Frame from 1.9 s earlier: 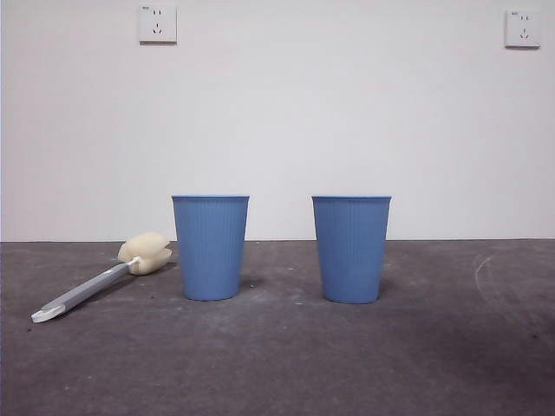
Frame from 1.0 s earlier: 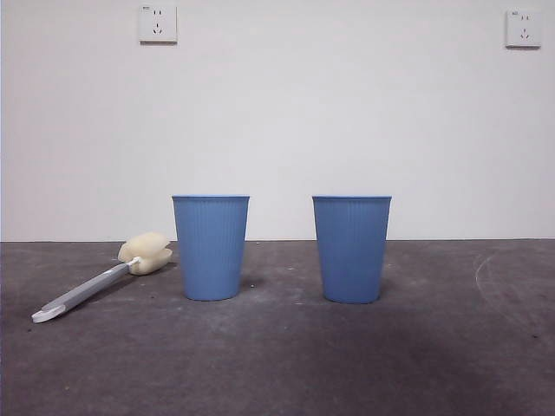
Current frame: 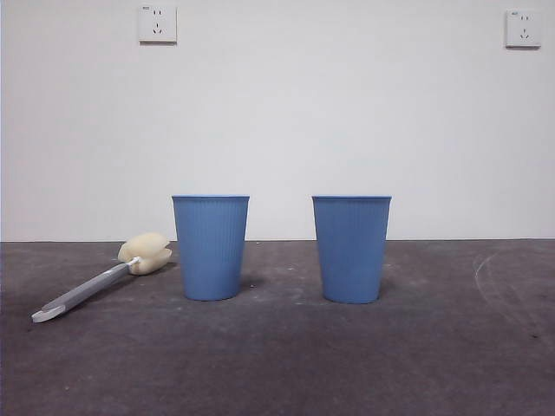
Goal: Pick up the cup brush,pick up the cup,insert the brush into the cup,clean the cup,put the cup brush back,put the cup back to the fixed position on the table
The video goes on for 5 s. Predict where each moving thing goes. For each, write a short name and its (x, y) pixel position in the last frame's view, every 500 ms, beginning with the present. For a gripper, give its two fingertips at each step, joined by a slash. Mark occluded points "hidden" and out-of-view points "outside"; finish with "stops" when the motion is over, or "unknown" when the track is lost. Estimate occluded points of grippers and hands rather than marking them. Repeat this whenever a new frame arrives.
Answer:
sponge cup brush with gray handle: (106, 276) (106, 276) (106, 276) (106, 276) (112, 277) (88, 201) (58, 82) (51, 60) (56, 58) stops
left gripper: outside outside (28, 243)/(99, 244) (40, 294)/(104, 298) (55, 304)/(85, 309) (14, 224)/(24, 227) outside outside outside outside outside
right gripper: outside outside outside outside outside outside (397, 162)/(460, 188) (353, 239)/(424, 245) (329, 266)/(397, 271) (324, 270)/(369, 272) (323, 271)/(366, 273)

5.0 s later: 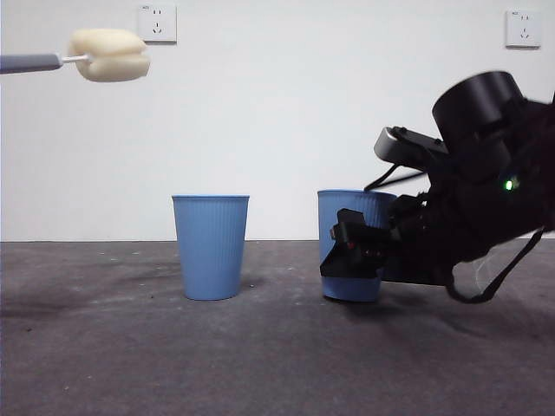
sponge cup brush with gray handle: (58, 62) (88, 97) (163, 166) (206, 190) (225, 221) (230, 221) (179, 219) (155, 199) (152, 198) (180, 212) (215, 226)
blue ribbed plastic cup: (355, 244) (398, 174) (466, 181) (463, 214) (397, 234) (392, 231) (403, 227) (416, 224) (420, 217) (404, 215) (383, 213)
left gripper: outside outside outside (0, 195)/(12, 185) (16, 217)/(40, 203) (34, 221)/(56, 207) (6, 223)/(9, 212) outside outside outside (29, 245)/(47, 234)
right gripper: (323, 271)/(366, 273) (404, 221)/(448, 204) (521, 235)/(517, 222) (536, 267)/(519, 252) (463, 292)/(451, 268) (458, 282)/(447, 259) (464, 277)/(453, 256) (474, 272)/(462, 252) (474, 263)/(462, 245) (457, 264)/(448, 245) (437, 264)/(429, 244)

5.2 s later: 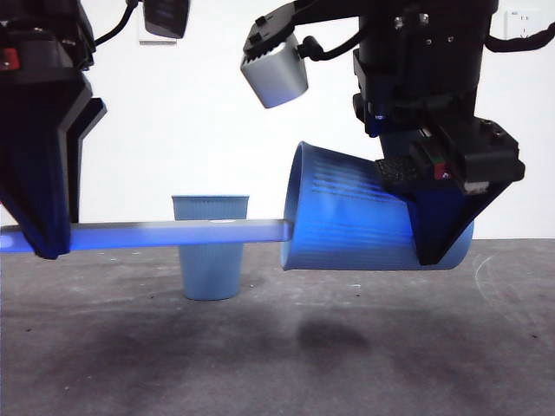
sponge cup brush with gray handle: (230, 231) (197, 228) (149, 155) (110, 54) (74, 97) (93, 234) (99, 272) (105, 278) stops
blue ribbed plastic cup: (374, 211) (369, 209) (389, 179) (417, 80) (417, 0) (412, 0) (411, 0) (407, 0) (387, 0) (354, 51) (346, 160)
left gripper: (50, 257)/(68, 244) (12, 250)/(33, 240) outside (1, 71)/(8, 69) (11, 119)/(31, 122) (36, 251)/(59, 258) (46, 295)/(69, 301) (47, 265)/(92, 264) (23, 142)/(75, 136) (0, 19)/(30, 15) outside
right gripper: (428, 263)/(421, 243) (420, 266)/(416, 244) (427, 233)/(432, 212) (423, 124)/(454, 104) (389, 6)/(434, 0) outside outside outside outside (321, 71)/(371, 74) (319, 196)/(364, 195)

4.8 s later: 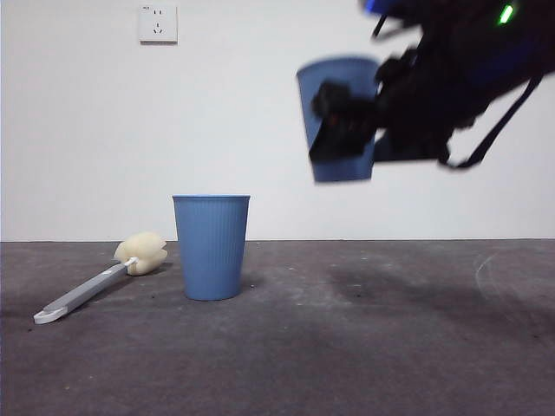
blue ribbed plastic cup: (341, 118) (352, 212) (354, 243) stops
right gripper: (311, 157)/(357, 156) (328, 245)/(371, 242) (327, 273)/(370, 271) (320, 291)/(379, 286) (374, 230)/(444, 244) (413, 185)/(488, 213) outside outside outside outside outside

